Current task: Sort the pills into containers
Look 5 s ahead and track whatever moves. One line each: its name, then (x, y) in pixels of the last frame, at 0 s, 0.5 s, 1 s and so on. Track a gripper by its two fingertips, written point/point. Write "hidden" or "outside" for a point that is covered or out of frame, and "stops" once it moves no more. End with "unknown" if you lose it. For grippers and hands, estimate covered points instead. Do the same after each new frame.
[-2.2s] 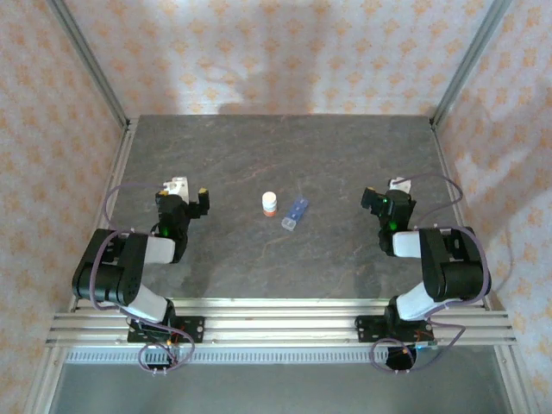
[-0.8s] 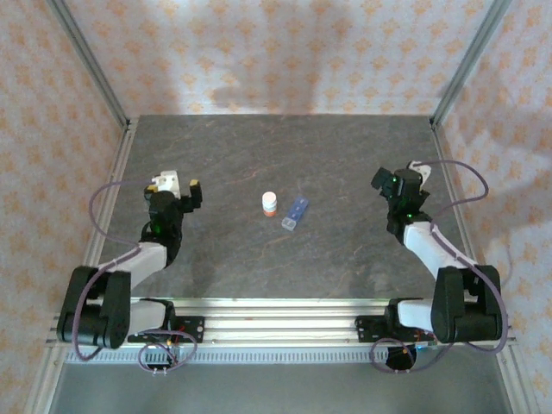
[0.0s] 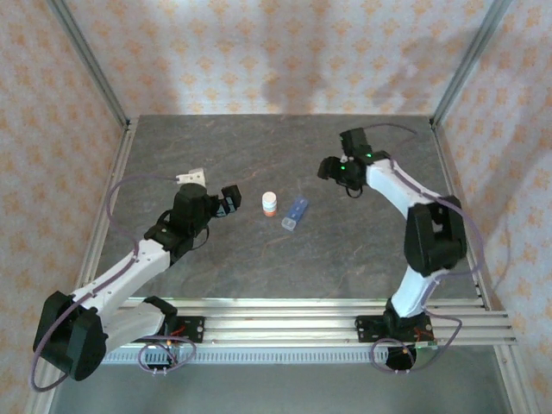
blue pill organizer: (295, 214) (295, 214) (295, 214) (298, 216) (305, 222) (307, 225) (304, 226) (299, 228) (293, 232) stops
robot's right gripper: (324, 174)/(343, 180) (300, 187)/(325, 190) (289, 198)/(315, 198) (295, 213)/(320, 212) (304, 220)/(331, 218) (298, 213)/(325, 214) (291, 209)/(316, 212) (277, 220)/(299, 220) (280, 239)/(301, 237) (287, 239)/(308, 237) (286, 239)/(305, 234)

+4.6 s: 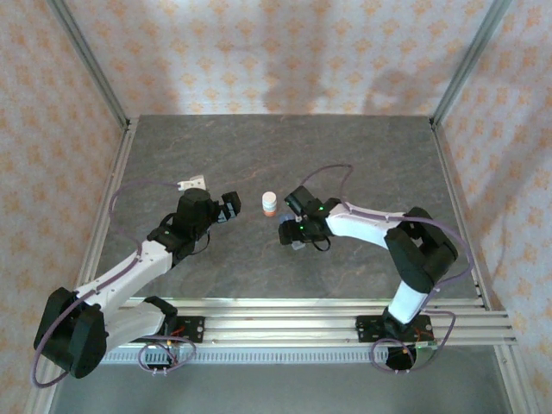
blue pill organizer: (292, 232) (292, 232) (294, 231) (290, 228) (280, 222) (271, 218) stops
robot's left gripper: (205, 203)/(233, 196) (205, 203)/(233, 196) (206, 203)/(234, 196) (214, 203)/(239, 193) (241, 201)/(257, 188) (252, 200)/(266, 187) (257, 202)/(271, 189) (260, 203)/(274, 190) (260, 201)/(274, 188) stops
robot's right gripper: (286, 238)/(307, 235) (287, 238)/(305, 234) (291, 238)/(301, 236) (292, 232)/(302, 230) (274, 229)/(283, 227) (267, 224)/(275, 223) stops

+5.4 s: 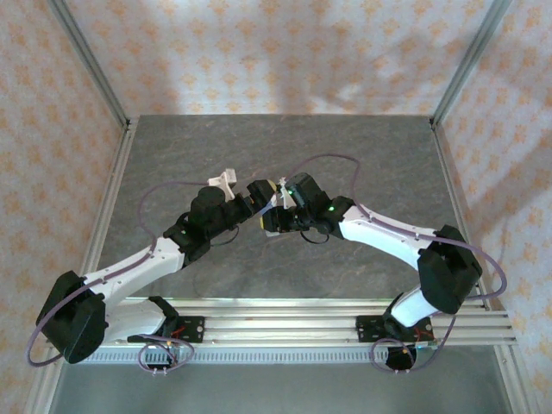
blue pill organizer: (269, 216) (270, 218) (272, 221) (271, 233) (271, 246) (274, 246) (277, 240) stops
robot's left gripper: (258, 199)/(274, 186) (261, 198)/(277, 185) (257, 189)/(273, 176) (231, 196)/(255, 186) (228, 201)/(253, 192) (227, 201)/(252, 191) (225, 204)/(252, 197) (223, 213)/(252, 210) (224, 229)/(254, 231) (230, 238)/(259, 244) (234, 242)/(262, 249)
robot's right gripper: (264, 223)/(273, 221) (265, 222)/(274, 221) (268, 227)/(277, 226) (280, 245)/(289, 242) (270, 256)/(281, 249) (280, 259)/(297, 248) (299, 248)/(319, 238) (296, 238)/(319, 230) (285, 234)/(307, 229) stops

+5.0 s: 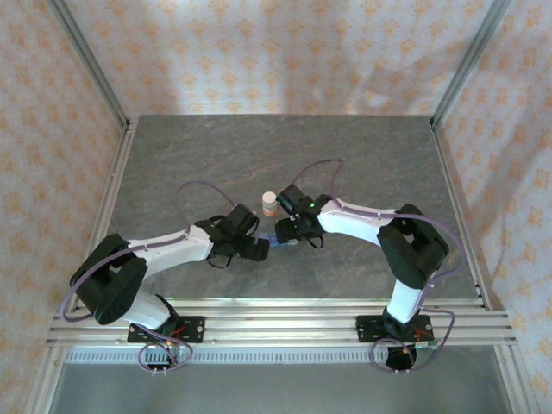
robot's left gripper: (234, 242)/(262, 249) (232, 238)/(261, 245) (236, 227)/(265, 234) (231, 223)/(260, 229) (231, 223)/(260, 228) (231, 222)/(260, 228) (227, 204)/(257, 208) (216, 198)/(246, 198) (214, 201)/(244, 201) (209, 200)/(239, 197) (193, 199)/(224, 192)
robot's right gripper: (284, 236)/(306, 231) (283, 236)/(305, 231) (283, 236)/(304, 232) (282, 236)/(303, 232) (282, 236)/(303, 232) (282, 236)/(303, 232) (282, 233)/(305, 229) (281, 249)/(303, 242) (280, 246)/(300, 239) (275, 227)/(298, 221) (259, 199)/(283, 195)

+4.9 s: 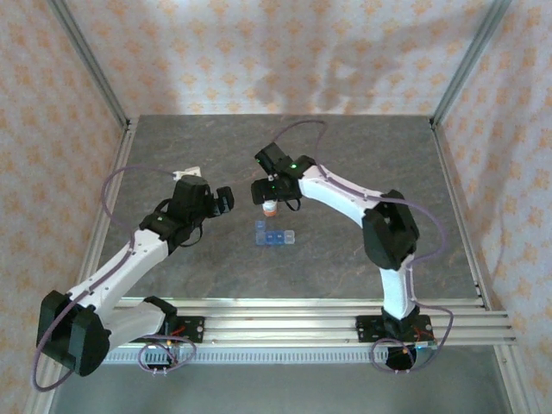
blue pill organizer: (275, 237) (275, 237) (275, 237) (275, 237) hidden hidden hidden (278, 226) stops
white and orange pill bottle: (269, 204) (269, 204) (271, 204) (277, 219) (270, 247) (268, 247) (272, 239) (276, 235) (278, 231) (280, 216) (289, 174)
robot's left gripper: (195, 200)/(225, 193) (192, 199)/(222, 191) (191, 201)/(222, 193) (194, 203)/(224, 195) (195, 203)/(224, 195) (195, 204)/(224, 195) (196, 202)/(225, 193) (197, 202)/(226, 193) (199, 202)/(228, 193) (208, 201)/(235, 193) (224, 180)/(250, 182)
robot's right gripper: (260, 197)/(285, 192) (261, 204)/(280, 200) (265, 204)/(276, 202) (277, 208)/(289, 205) (264, 251)/(275, 247) (261, 250)/(272, 245) (269, 239)/(280, 235) (273, 236)/(284, 233) (275, 235)/(286, 232) (272, 218)/(284, 215) (287, 168)/(298, 169)

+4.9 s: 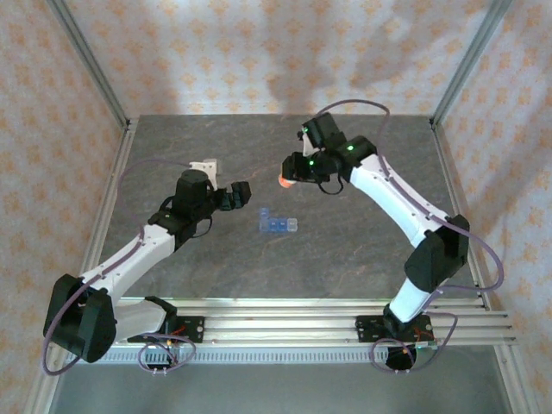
white and orange pill bottle: (291, 175) (282, 167) (278, 173) (277, 177) (277, 177) (277, 176) (275, 174) (275, 173) (275, 171) stops
robot's left gripper: (219, 187)/(246, 185) (253, 169)/(274, 185) (264, 171)/(279, 186) (270, 174)/(283, 188) (273, 172)/(285, 184) (276, 174)/(285, 184) (277, 170)/(286, 180) (274, 171)/(283, 179) (274, 171)/(284, 179) (277, 169)/(286, 176) (278, 168)/(287, 176)
robot's right gripper: (286, 174)/(298, 175) (278, 165)/(288, 167) (274, 171)/(284, 173) (273, 177)/(282, 179) (273, 177)/(282, 179) (273, 177)/(282, 180) (271, 172)/(290, 177) (288, 155)/(308, 163) (292, 141)/(309, 154) (280, 149)/(296, 160) (276, 151)/(288, 159)

